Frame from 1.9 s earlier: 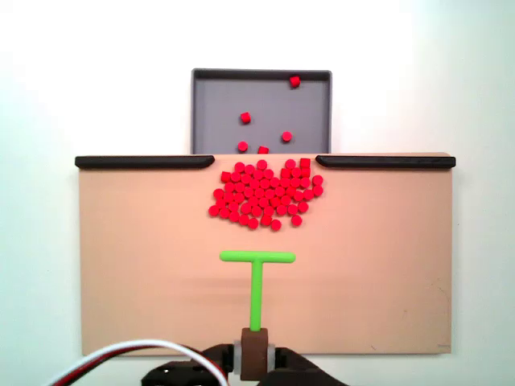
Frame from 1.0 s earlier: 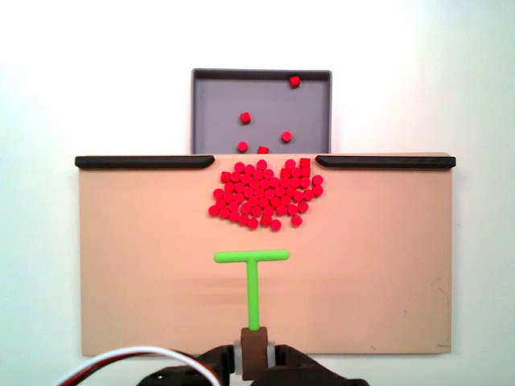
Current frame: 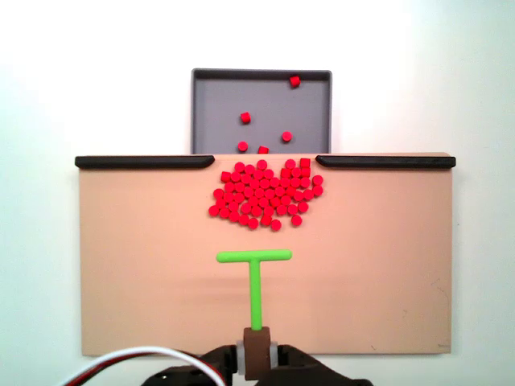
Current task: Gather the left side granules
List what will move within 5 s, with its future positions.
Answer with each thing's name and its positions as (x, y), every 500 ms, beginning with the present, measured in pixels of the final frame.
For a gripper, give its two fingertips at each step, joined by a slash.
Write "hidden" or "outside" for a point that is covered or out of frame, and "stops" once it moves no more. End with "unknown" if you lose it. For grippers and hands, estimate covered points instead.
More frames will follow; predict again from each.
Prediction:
green T-shaped pusher with brown handle: (256, 308) (285, 302) (218, 299) (181, 280) (149, 253) (146, 233) (148, 218) (163, 213) (173, 209) (174, 204) (175, 204)
black robot gripper: (238, 348)/(277, 347) (263, 337)/(301, 342) (181, 320)/(205, 344) (143, 287)/(157, 315) (107, 251)/(115, 281) (106, 227)/(111, 256) (110, 207)/(113, 236) (128, 201)/(129, 230) (140, 196)/(141, 225) (142, 190)/(143, 219) (142, 191)/(143, 220)

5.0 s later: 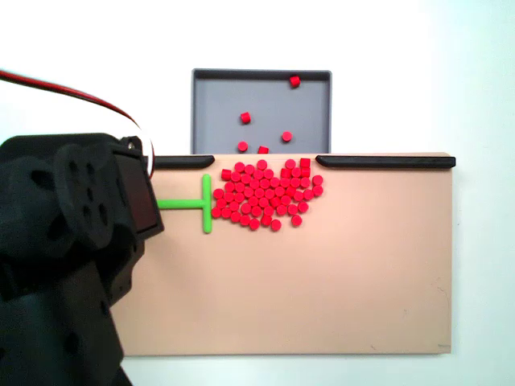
green T-shaped pusher with brown handle: (175, 204) (192, 202) (203, 199) (212, 197) (220, 195) (222, 206) (212, 266) (228, 321) (268, 321) (274, 314) (273, 314)
pile of red granules: (267, 195) (270, 195) (273, 195) (277, 197) (281, 198) stops
black robot gripper: (142, 191)/(143, 220) (164, 187)/(164, 216) (176, 184)/(176, 213) (187, 183)/(187, 212) (197, 181)/(197, 210) (197, 193)/(199, 224) (181, 269)/(198, 294) (199, 348)/(232, 360) (250, 359)/(286, 361) (256, 350)/(293, 352) (255, 350)/(292, 352)

